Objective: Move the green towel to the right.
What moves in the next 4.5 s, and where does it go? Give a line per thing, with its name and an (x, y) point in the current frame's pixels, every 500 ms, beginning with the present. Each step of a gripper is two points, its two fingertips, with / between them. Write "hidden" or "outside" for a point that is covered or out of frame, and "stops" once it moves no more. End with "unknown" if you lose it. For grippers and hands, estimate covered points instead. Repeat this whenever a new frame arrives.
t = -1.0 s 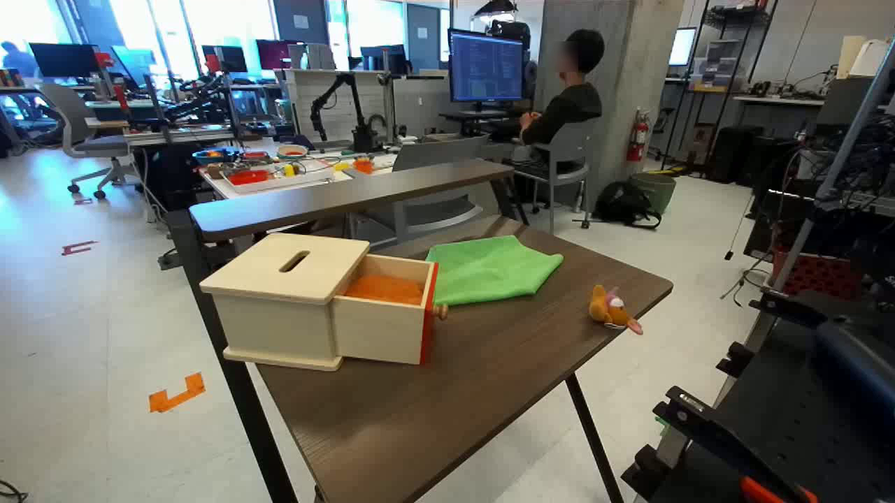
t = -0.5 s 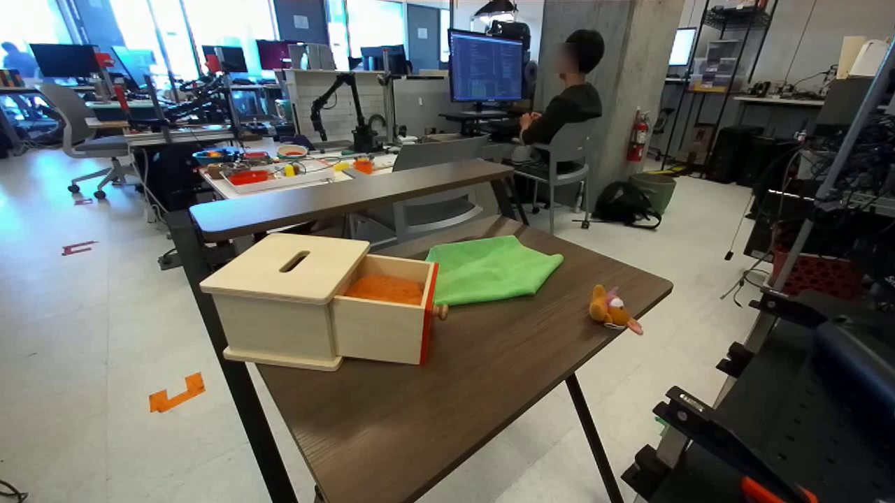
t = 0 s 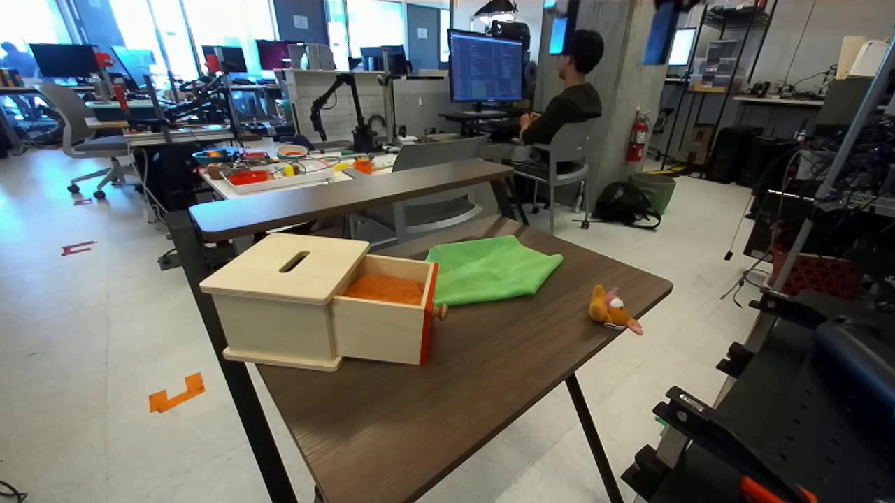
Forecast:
green towel: (491, 270) (491, 270) (491, 270) (491, 270) (491, 270) (491, 270) (501, 270) (513, 270) (536, 271) (567, 274)
gripper: (652, 62)/(566, 55) (575, 152)/(507, 144) (569, 145)/(502, 136) (543, 183)/(483, 173) (509, 224)/(457, 216) (495, 252)/(449, 246) (507, 270)/(462, 266) (526, 268)/(482, 266) (560, 271)/(516, 271) (598, 273)/(553, 274)

